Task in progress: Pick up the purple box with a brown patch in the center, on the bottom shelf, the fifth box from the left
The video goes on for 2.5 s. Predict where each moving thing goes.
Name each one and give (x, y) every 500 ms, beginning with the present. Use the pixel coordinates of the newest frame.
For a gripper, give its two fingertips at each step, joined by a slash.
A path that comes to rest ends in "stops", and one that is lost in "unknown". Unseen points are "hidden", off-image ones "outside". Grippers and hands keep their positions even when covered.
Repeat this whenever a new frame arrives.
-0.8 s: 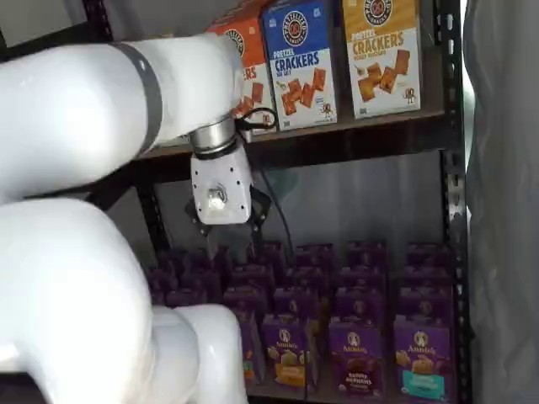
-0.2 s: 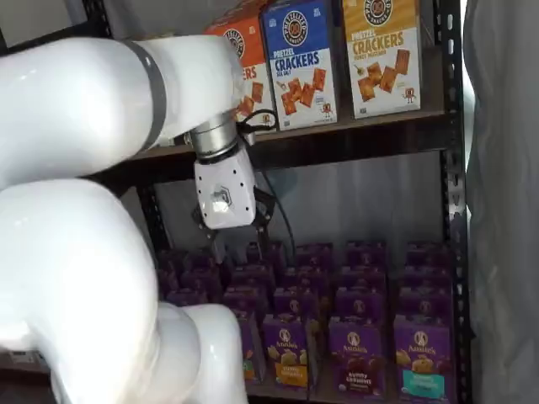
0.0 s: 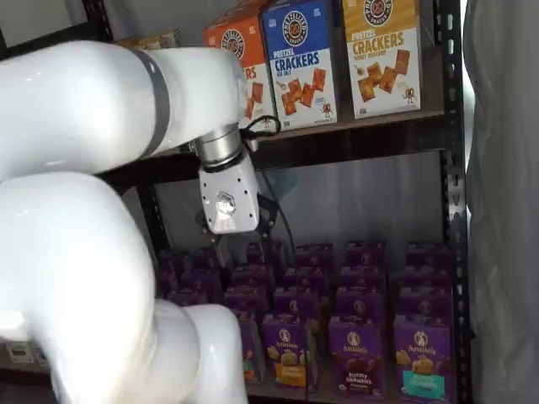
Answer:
gripper: (227, 258)/(267, 255) (240, 278)/(279, 275) (253, 298)/(290, 298) (270, 315)/(305, 315) (284, 331)/(319, 332) (298, 333)/(332, 334)

